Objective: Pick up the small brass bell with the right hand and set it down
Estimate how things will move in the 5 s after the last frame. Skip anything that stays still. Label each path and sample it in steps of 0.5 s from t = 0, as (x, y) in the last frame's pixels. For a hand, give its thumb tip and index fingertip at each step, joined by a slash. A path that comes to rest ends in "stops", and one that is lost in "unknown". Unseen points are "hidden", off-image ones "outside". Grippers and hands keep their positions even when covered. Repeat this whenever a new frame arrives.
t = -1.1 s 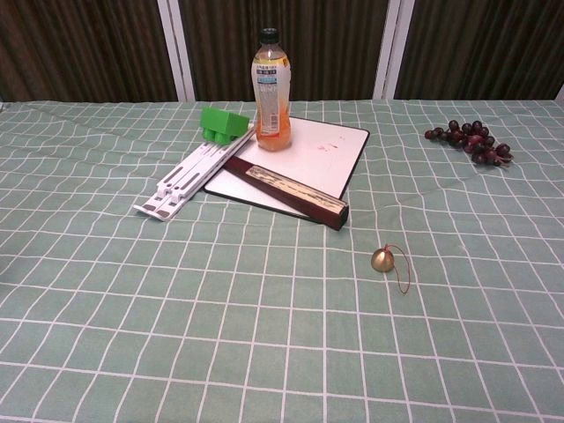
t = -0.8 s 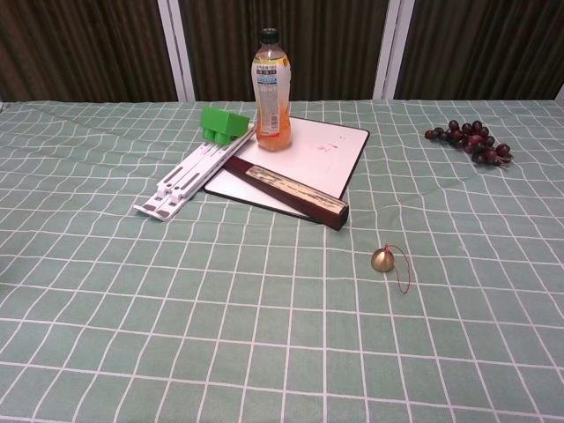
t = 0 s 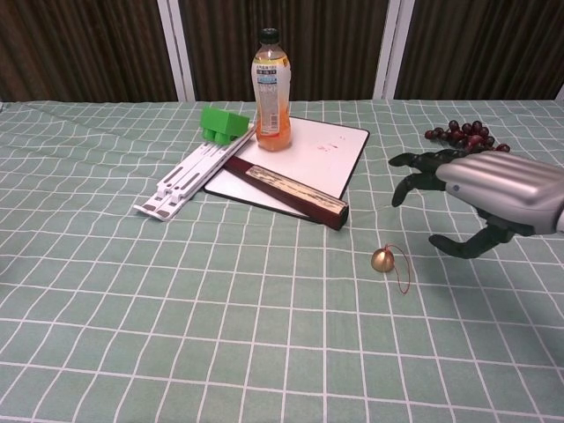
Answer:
small brass bell with red cord: (383, 260) (383, 260) (383, 260) (383, 260) (386, 258) (393, 249) (427, 236) (402, 244) (400, 261) stops
right robot hand: (431, 239)/(395, 204) (399, 248)/(383, 234) (390, 253)/(380, 244) (389, 254)/(382, 249) (388, 253)/(385, 249) (395, 243)/(393, 238) (430, 228)/(428, 224) (406, 236)/(403, 232) (403, 253)/(400, 250) (406, 250)/(394, 236) (434, 227)/(393, 165)

